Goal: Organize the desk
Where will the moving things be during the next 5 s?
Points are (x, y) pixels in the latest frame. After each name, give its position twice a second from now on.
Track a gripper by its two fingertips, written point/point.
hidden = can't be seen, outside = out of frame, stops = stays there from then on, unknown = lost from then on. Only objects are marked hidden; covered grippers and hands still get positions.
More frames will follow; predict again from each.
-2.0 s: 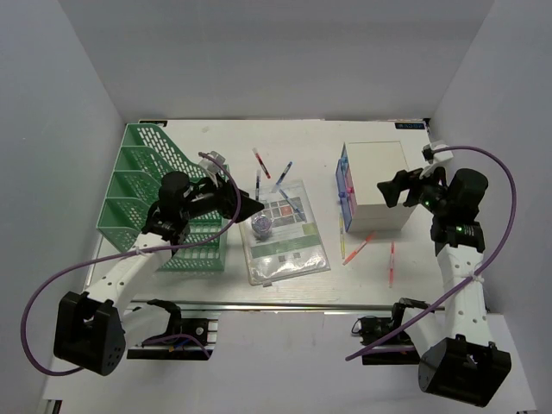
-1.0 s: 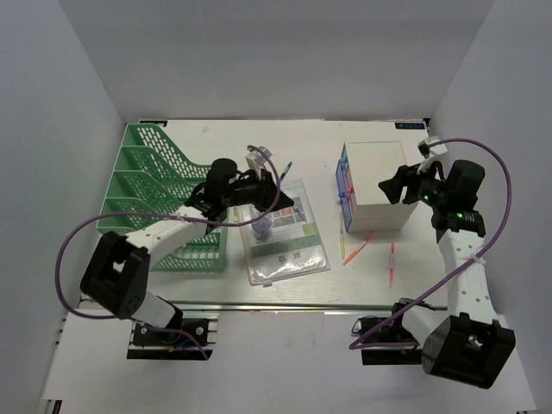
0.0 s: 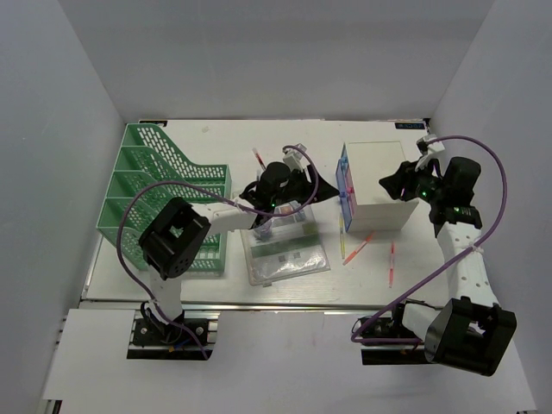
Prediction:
robot's left gripper: (328, 193)/(338, 191) (338, 192)/(345, 189) (343, 193)/(351, 190) (348, 191)/(353, 188) (349, 193)/(352, 190) (350, 192)/(352, 190) (350, 193)/(353, 189) (351, 192)/(353, 189) (351, 192)/(353, 189) (344, 195)/(345, 193) (332, 194)/(333, 191)
robot's right gripper: (380, 179)/(390, 177) (380, 180)/(386, 178) (380, 181)/(383, 180) (378, 186)/(379, 185) (376, 189)/(376, 189) (372, 188)/(372, 188) stops

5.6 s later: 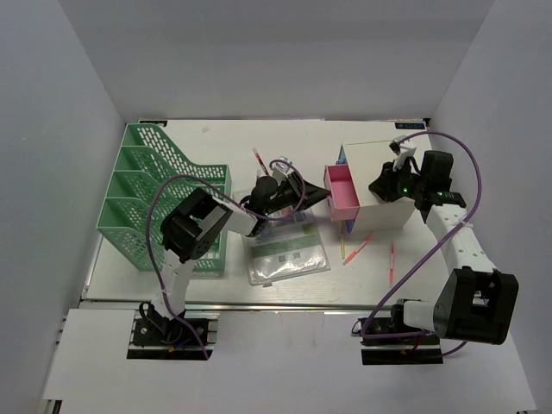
robot's left gripper: (326, 194)/(327, 191) (313, 183)/(323, 174) (279, 180)/(279, 180) (258, 216)/(274, 225) (248, 208)/(267, 224) (242, 204)/(262, 220) stops
robot's right gripper: (370, 186)/(372, 185) (365, 188)/(376, 183) (366, 199)/(373, 192) (361, 252)/(364, 235) (365, 267)/(364, 256) (363, 260)/(360, 250) (359, 257)/(355, 247) (358, 258)/(353, 248) (358, 259)/(352, 250) (359, 262)/(354, 255) (359, 262)/(358, 260)

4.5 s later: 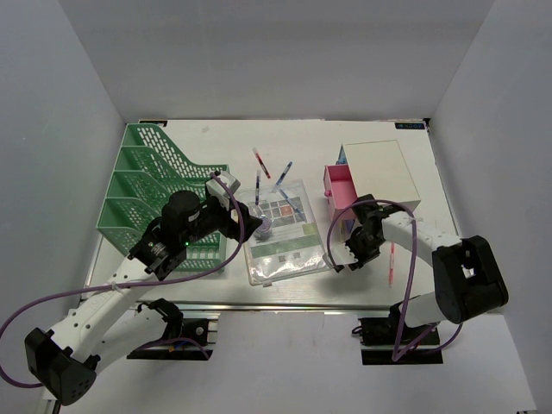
orange highlighter: hidden hidden (364, 263) (334, 213) (329, 161) (337, 175) (337, 189) stops
robot's left gripper: (241, 204)/(262, 220) (240, 204)/(261, 220) (240, 204)/(261, 220) (239, 205)/(260, 221) (240, 206)/(261, 222) (241, 206)/(262, 222) (259, 218)/(275, 230) (258, 218)/(275, 232) stops
robot's right gripper: (359, 262)/(354, 255) (359, 262)/(357, 259) (354, 264)/(354, 263) (323, 211)/(323, 210) (321, 150)/(322, 149) (334, 168)/(336, 167) (351, 162)/(351, 162) (375, 262)/(376, 246) (389, 277)/(379, 261) (397, 279)/(387, 266) (396, 267)/(393, 264)

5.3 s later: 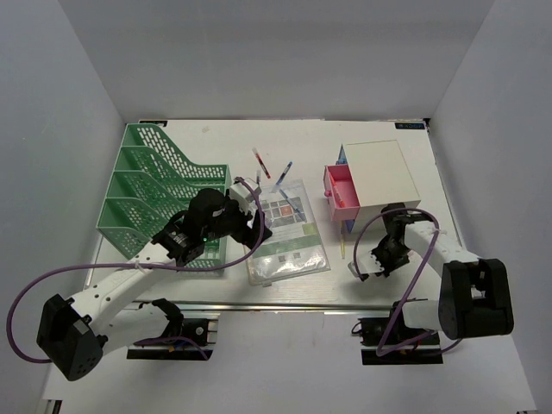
pink highlighter: hidden hidden (345, 172) (343, 170) (343, 180) (342, 186) stops
robot's left gripper: (253, 218)/(271, 233) (254, 218)/(272, 233) (254, 217)/(272, 233) (255, 217)/(272, 233) (261, 224)/(276, 238) (320, 261)/(320, 261) (335, 256)/(352, 259) (335, 248)/(350, 249) (340, 245)/(346, 246) (338, 252)/(339, 252) (331, 267)/(332, 268)
robot's right gripper: (388, 266)/(387, 265) (353, 213)/(353, 212) (342, 174)/(343, 174) (342, 171)/(343, 171) (341, 167)/(358, 159) (365, 193)/(365, 193) (397, 184)/(403, 184) (400, 184)/(405, 184) stops

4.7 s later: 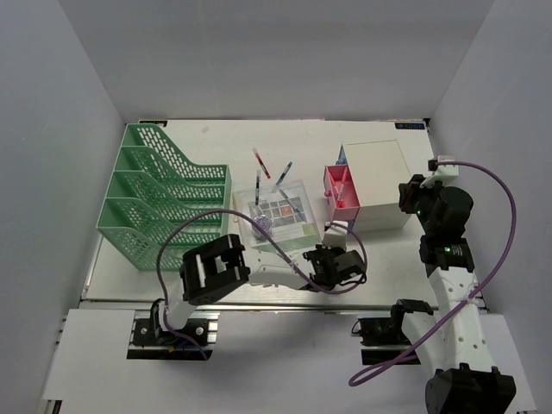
robot's left gripper: (333, 260)/(335, 260) (330, 270)/(332, 271) (332, 224)/(334, 225) (335, 188)/(337, 189) (337, 188)/(339, 188) (336, 195)/(338, 195) stops

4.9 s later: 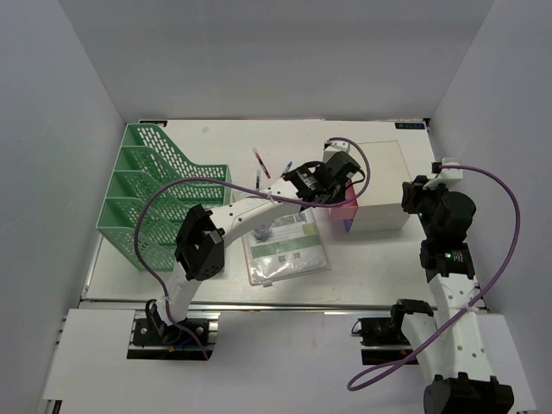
robot's left gripper: (337, 195)/(339, 196) (334, 198)/(336, 198) (331, 189)/(347, 192) (326, 187)/(326, 187) (267, 191)/(275, 192) (279, 163)/(285, 164) (269, 174)/(280, 177) (272, 183)/(284, 183) (279, 189)/(293, 184) (285, 193)/(298, 185) (288, 206)/(301, 199)
robot's right gripper: (405, 182)/(411, 182) (406, 182)/(411, 182) (406, 182)/(411, 182) (396, 183)/(412, 182) (370, 197)/(370, 197) (365, 202)/(367, 200) stops

